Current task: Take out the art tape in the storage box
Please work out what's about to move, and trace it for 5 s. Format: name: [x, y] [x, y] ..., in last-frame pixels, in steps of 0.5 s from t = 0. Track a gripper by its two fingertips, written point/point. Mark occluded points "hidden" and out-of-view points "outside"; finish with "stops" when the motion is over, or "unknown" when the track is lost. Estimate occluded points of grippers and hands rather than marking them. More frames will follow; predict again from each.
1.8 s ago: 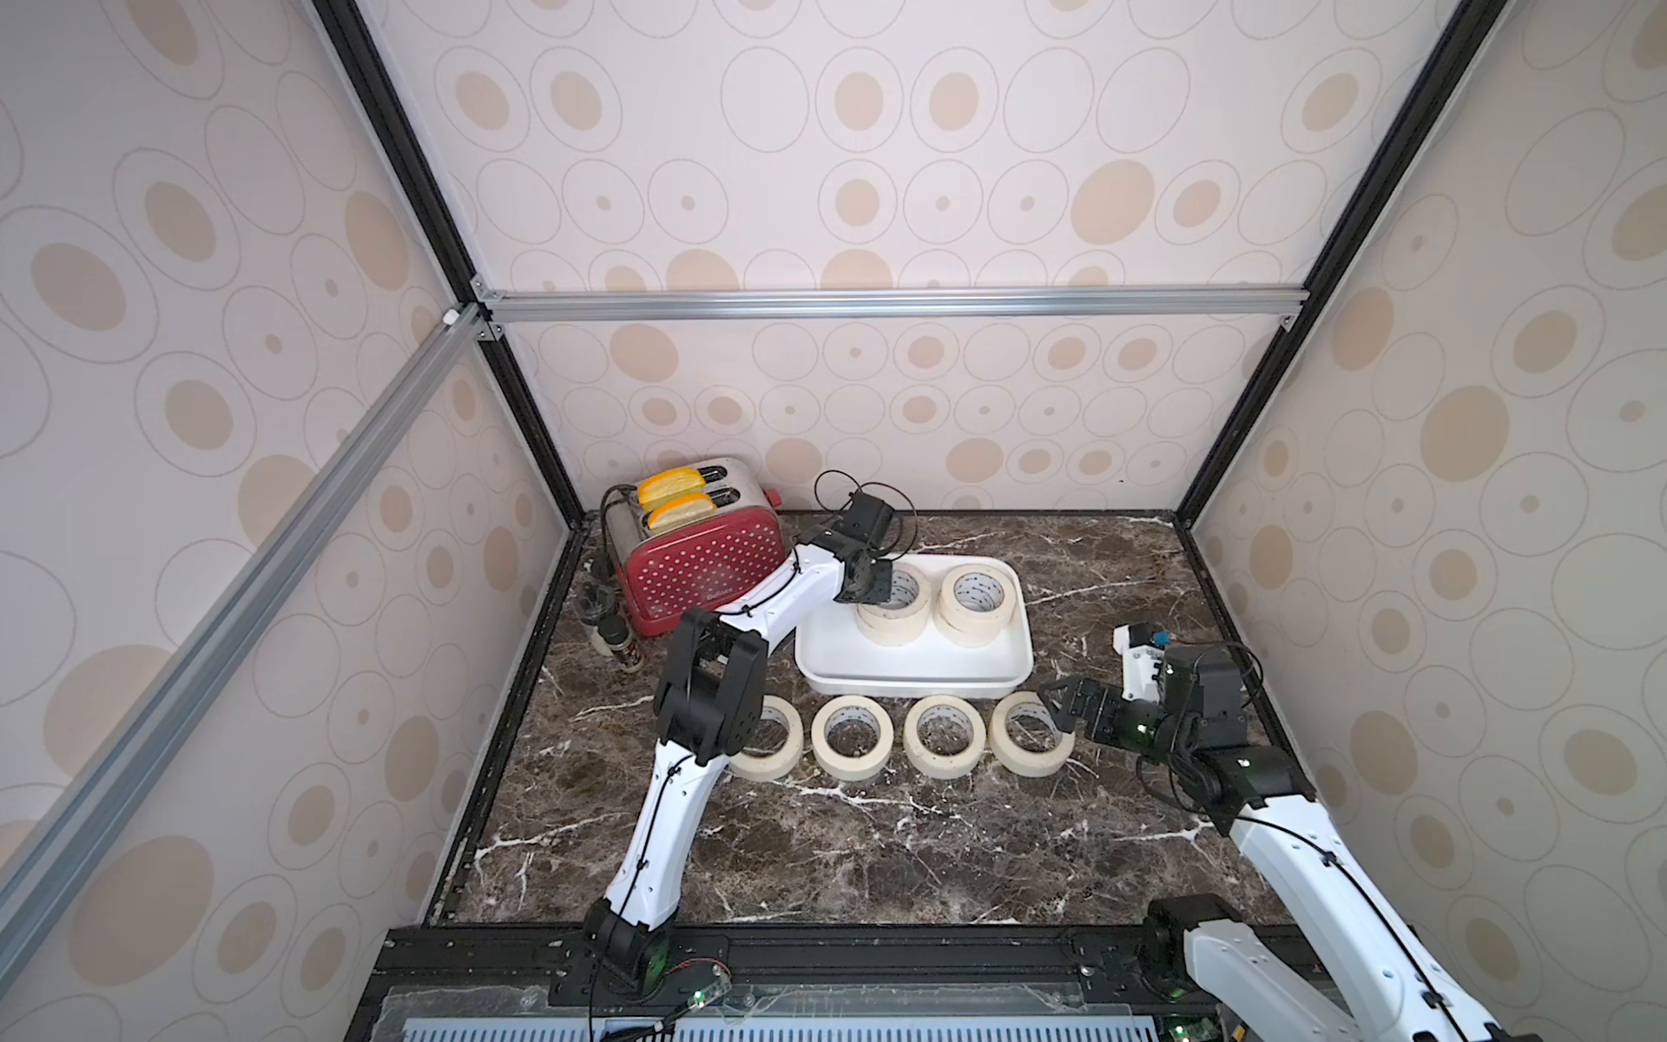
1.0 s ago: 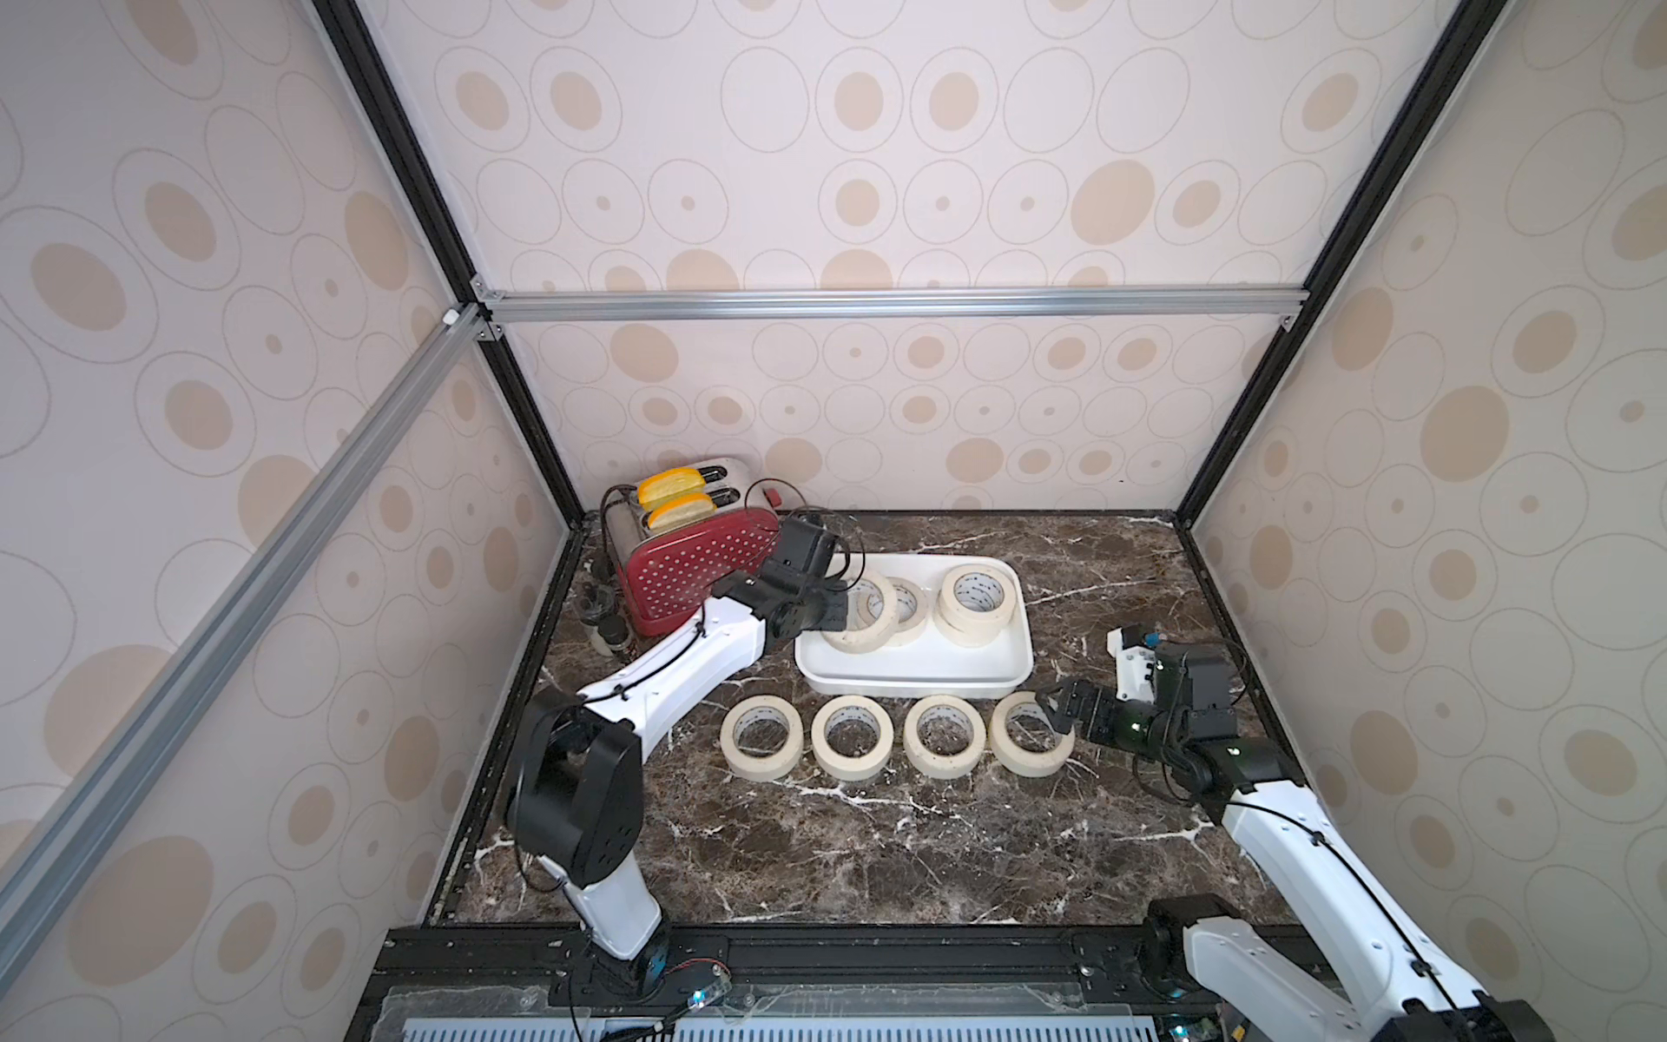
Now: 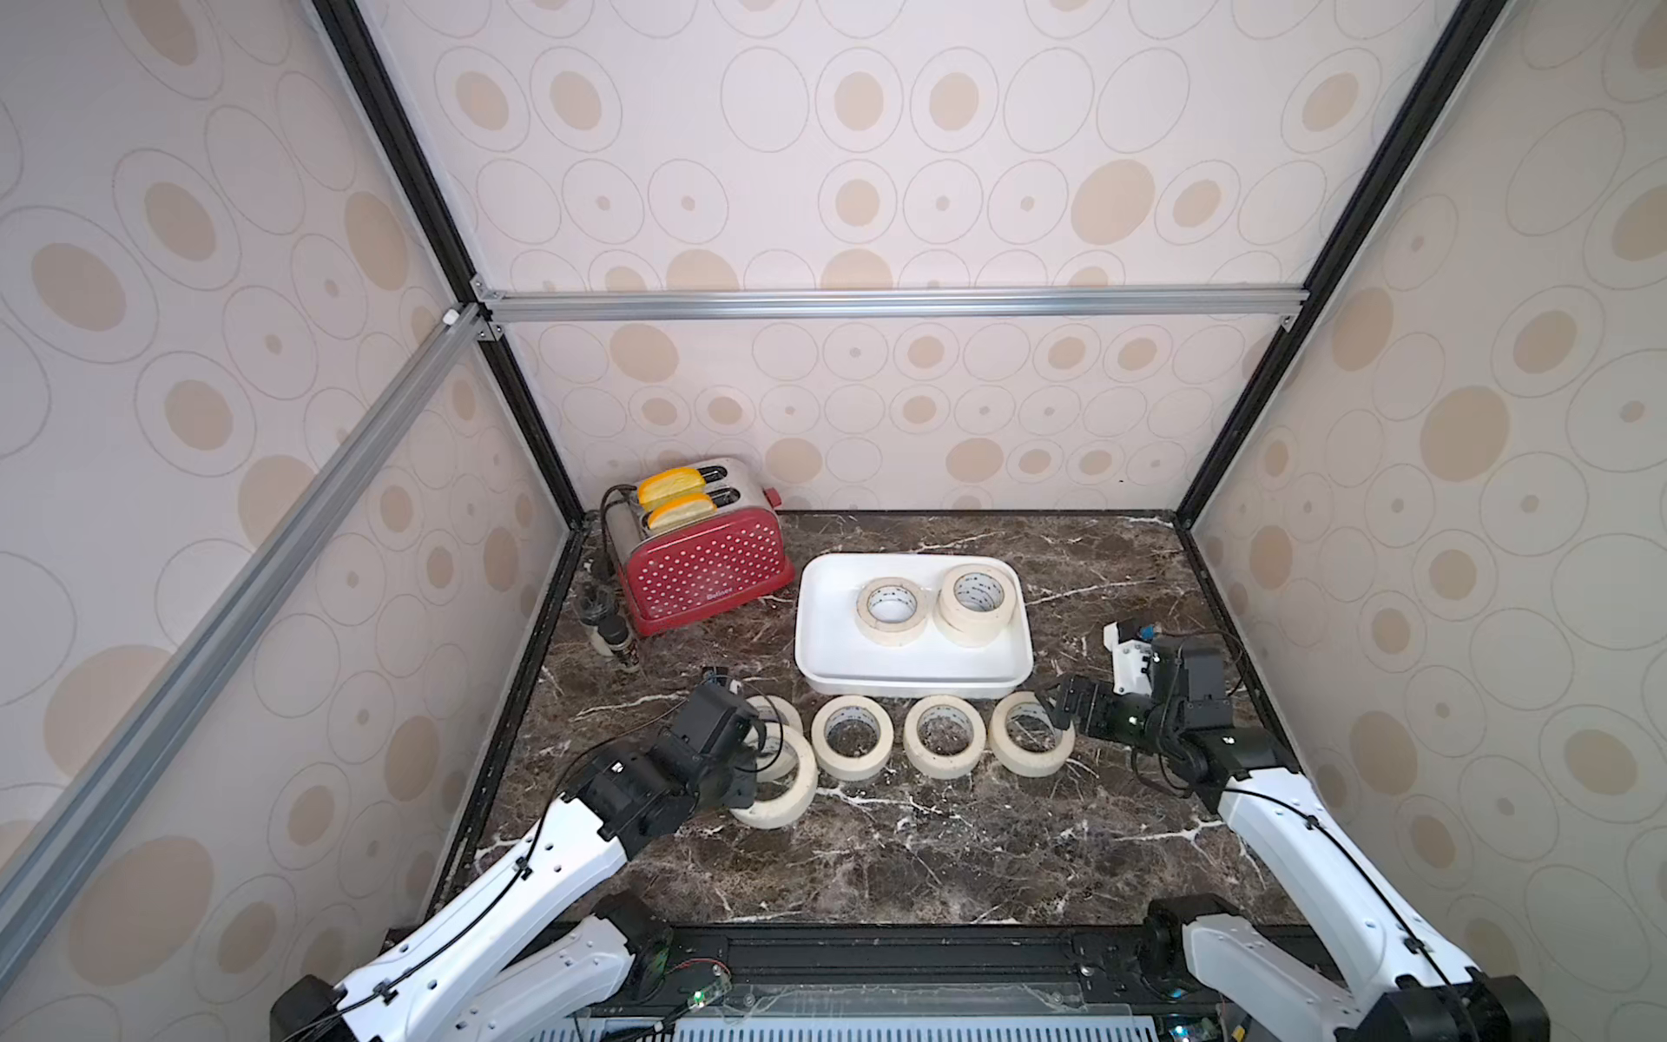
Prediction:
cream masking tape roll: [771, 779] [755, 815] stops
robot's left gripper: [725, 764]/[740, 765] [710, 800]/[726, 800] [711, 811]/[726, 811] [713, 811]/[728, 811] [697, 802]/[735, 803] [729, 708]/[785, 712] [786, 635]/[846, 641] [811, 599]/[865, 605] [841, 590]/[887, 597] [848, 604]/[877, 609] [859, 606]/[871, 608]

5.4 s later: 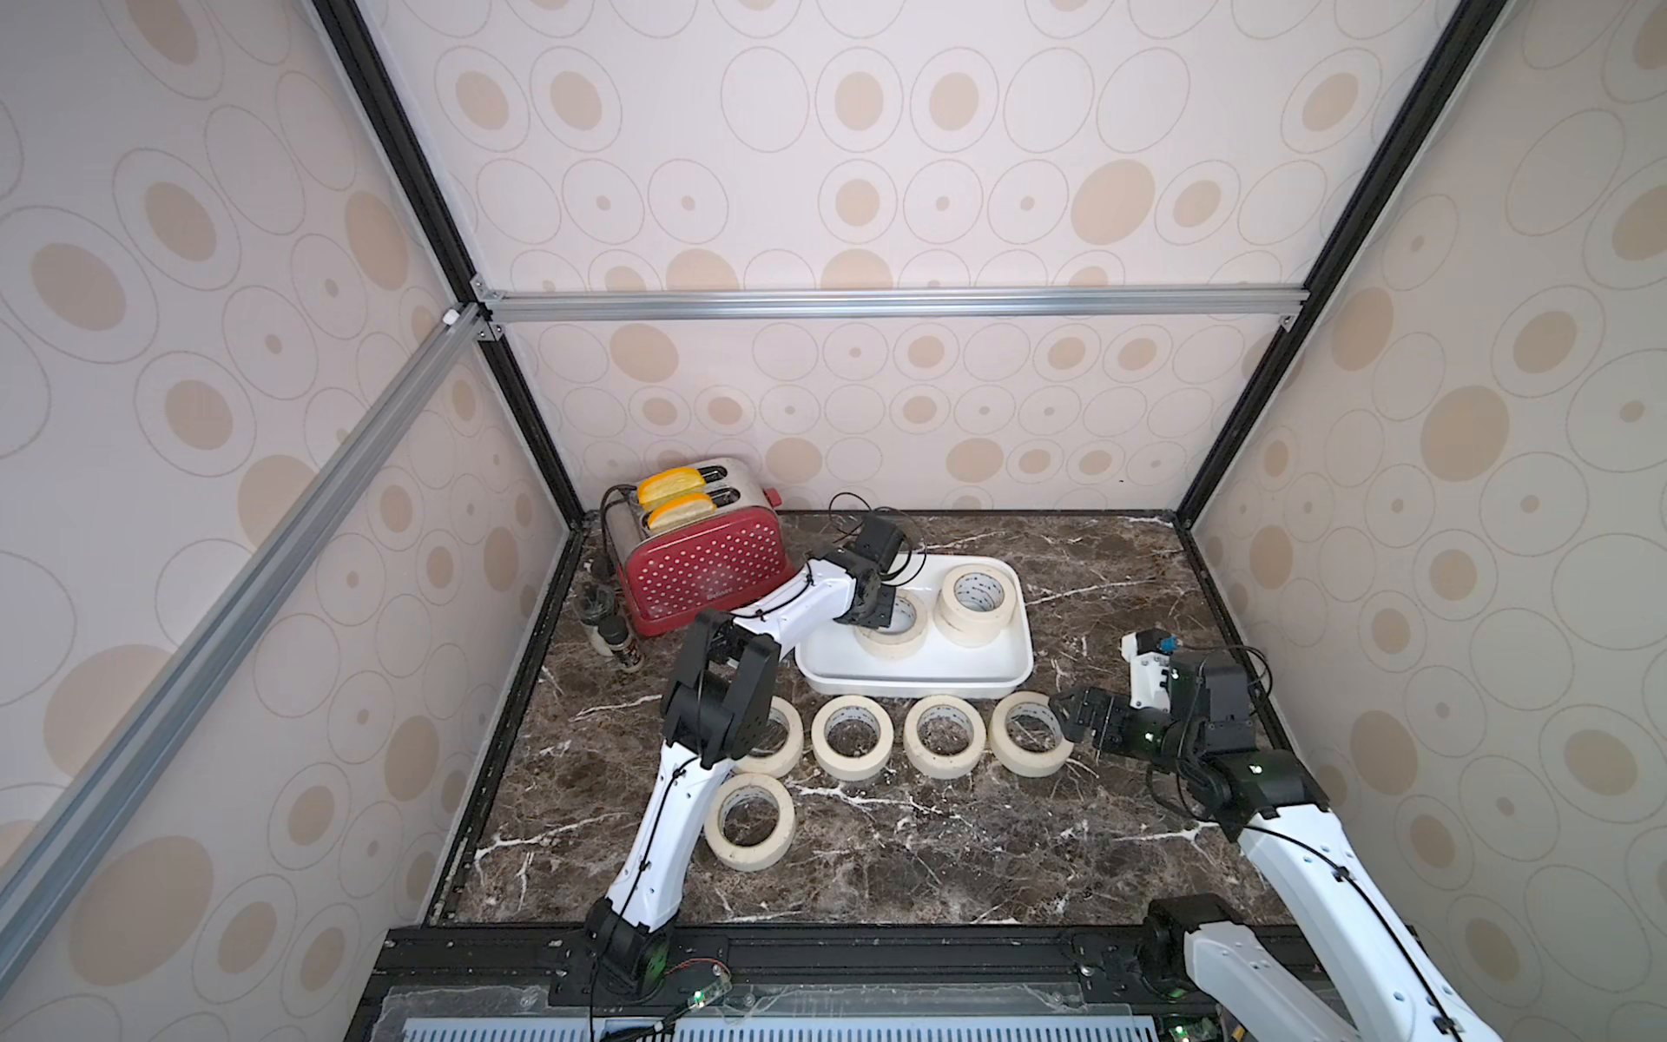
cream masking tape roll: [891, 620] [884, 607] [863, 625] [851, 702] [843, 784] [838, 823] [845, 840] [839, 828] stops
robot's left gripper: [856, 611]/[868, 613] [849, 586]/[862, 587] [822, 614]/[836, 615] [807, 683]/[821, 686] [805, 765]/[819, 769] [804, 800]/[817, 806] [812, 811]/[825, 817] [806, 801]/[819, 807] [808, 799]/[823, 806] [803, 792]/[825, 802] [780, 747]/[835, 765]
robot's right gripper: [1054, 696]/[1106, 717] [1055, 698]/[1107, 720] [1053, 694]/[1104, 716] [1051, 693]/[1102, 714] [1049, 693]/[1100, 714] [1048, 693]/[1099, 715] [1048, 692]/[1099, 714] [1048, 693]/[1099, 714] [1046, 693]/[1097, 715] [1044, 695]/[1095, 717] [1036, 672]/[1077, 690]

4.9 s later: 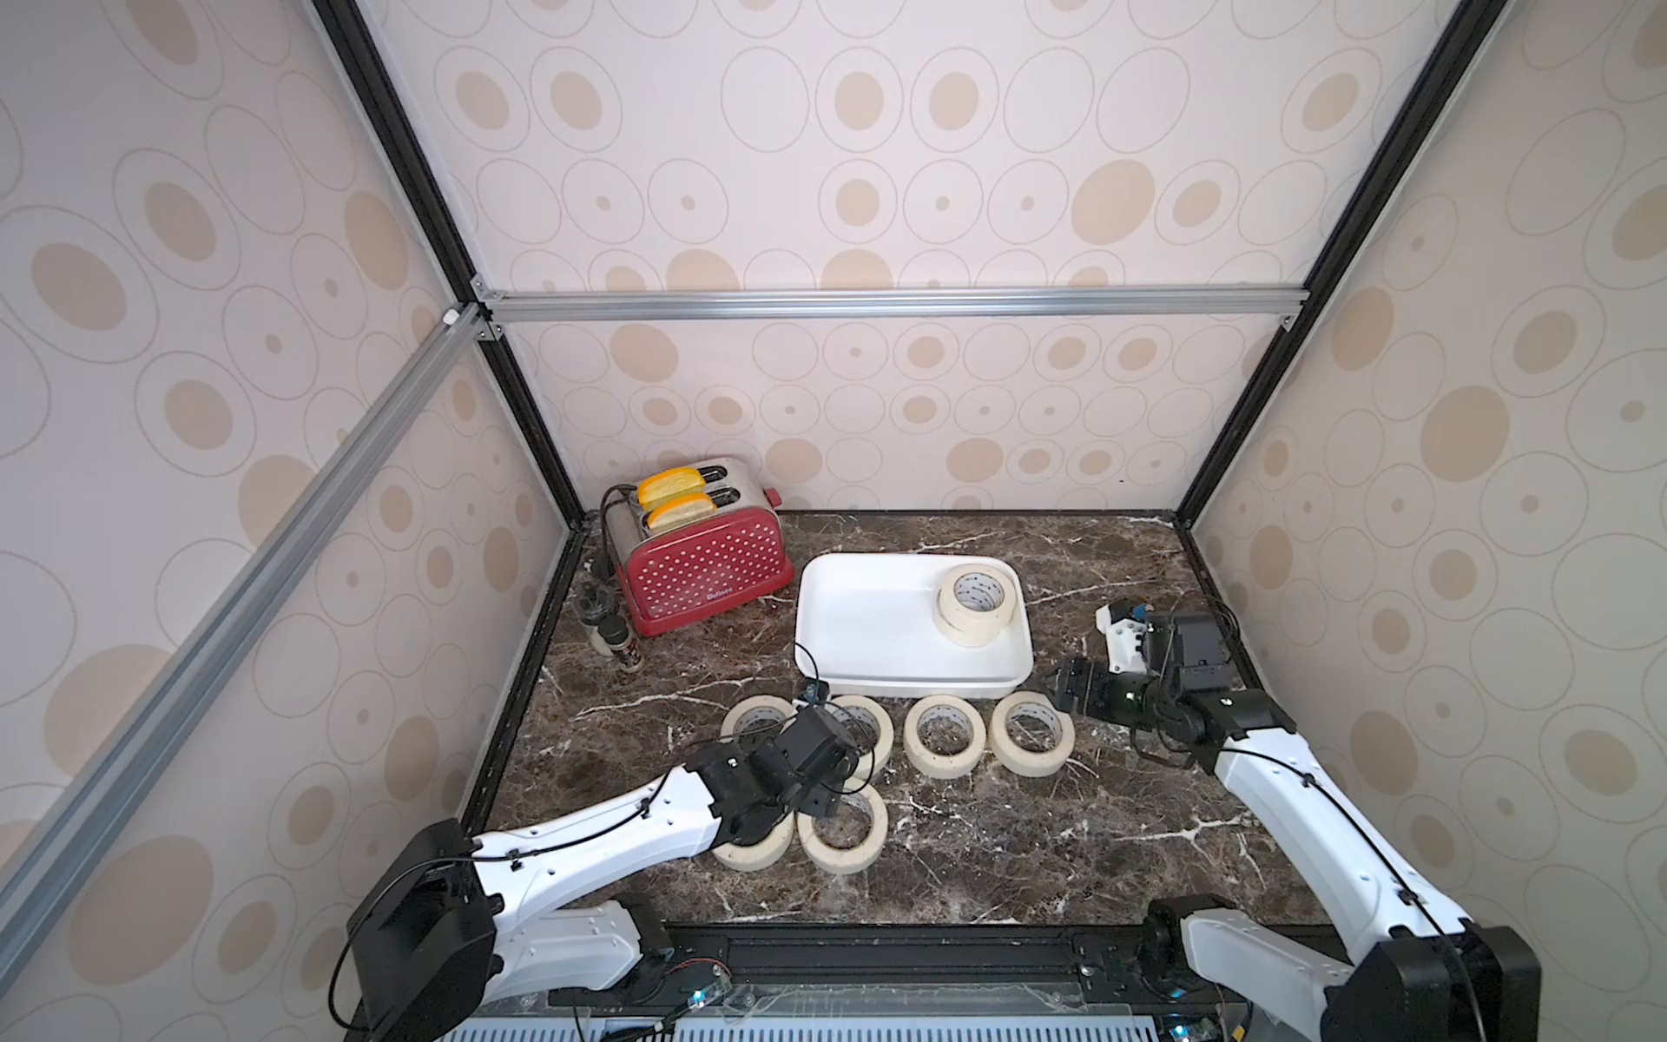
cream masking tape roll: [977, 599] [977, 599] [977, 599] [977, 599] [977, 599] [977, 602] [990, 612] [1013, 680] [978, 769] [953, 813] [953, 817]
robot's left gripper: [784, 754]/[834, 771] [765, 724]/[831, 743] [769, 692]/[838, 718] [782, 680]/[848, 715] [785, 680]/[849, 718] [781, 678]/[846, 715] [774, 674]/[841, 709] stops
robot's right gripper: [1039, 676]/[1081, 694] [997, 648]/[1031, 659] [978, 597]/[1011, 600] [949, 596]/[981, 596] [943, 608]/[961, 607] [946, 608]/[954, 607] [959, 619]/[968, 617] [983, 692]/[993, 689] [956, 796]/[963, 791] [933, 833]/[939, 827] [931, 837]/[937, 831]

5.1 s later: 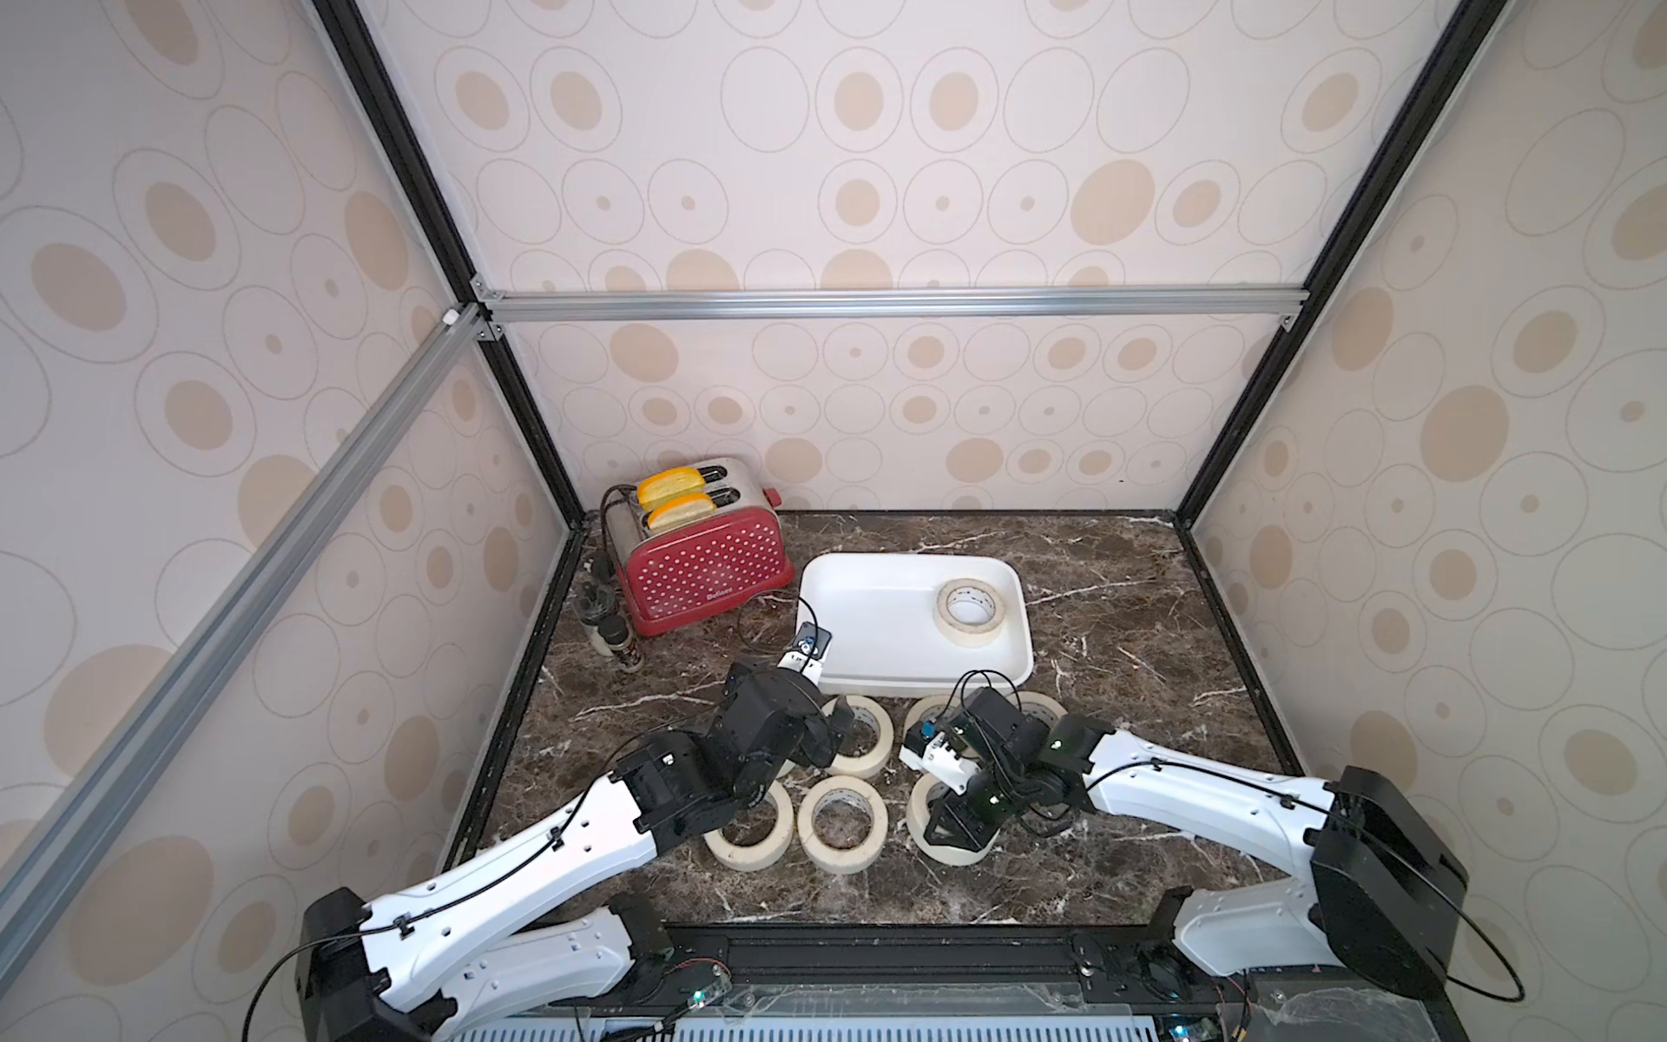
cream masking tape roll: [969, 607] [969, 607] [969, 607] [969, 607] [969, 607] [970, 607] [975, 607] [977, 607] [981, 605] [1004, 630] [1052, 675]
robot's right gripper: [930, 838]/[937, 832] [927, 844]/[938, 834] [921, 830]/[943, 810] [933, 692]/[971, 676] [945, 620]/[984, 610] [935, 616]/[966, 608] [939, 625]/[951, 622] [939, 626]/[948, 623] [945, 616]/[954, 614] [964, 636]/[974, 633] [1017, 681]/[1028, 679]

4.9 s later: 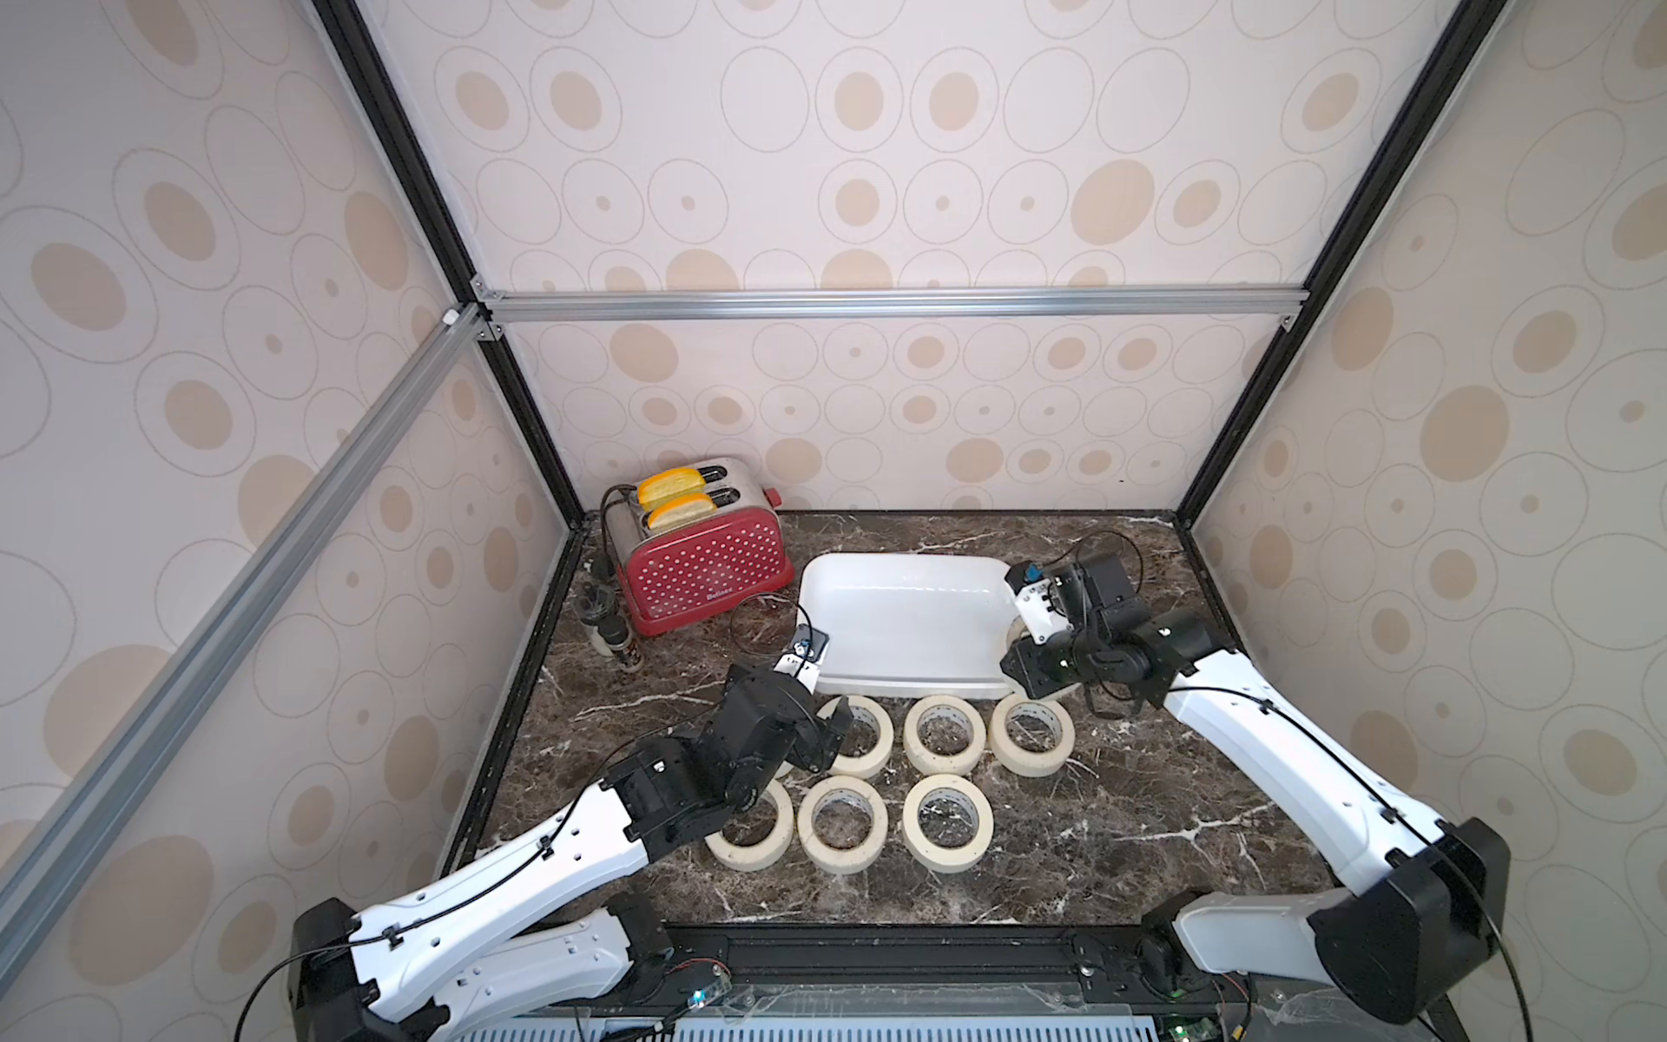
cream masking tape roll: [1042, 659] [1094, 737] [1097, 815] [1071, 823] [1060, 823] stops
robot's left gripper: [773, 665]/[841, 700] [777, 664]/[844, 700] [778, 665]/[846, 700] [779, 665]/[846, 701] [781, 666]/[847, 703] [782, 668]/[848, 704] [761, 654]/[830, 682] [691, 597]/[770, 605] [657, 606]/[730, 607] [630, 636]/[697, 635] [587, 668]/[653, 656]
robot's right gripper: [1005, 667]/[1015, 665] [1056, 741]/[1067, 739] [1056, 813]/[1067, 814] [1032, 818]/[1043, 819] [1023, 819]/[1034, 820] [1016, 813]/[1033, 813] [1018, 757]/[1058, 754] [1062, 662]/[1132, 666] [1141, 655]/[1213, 672] [1109, 655]/[1174, 663] [1101, 656]/[1166, 662]

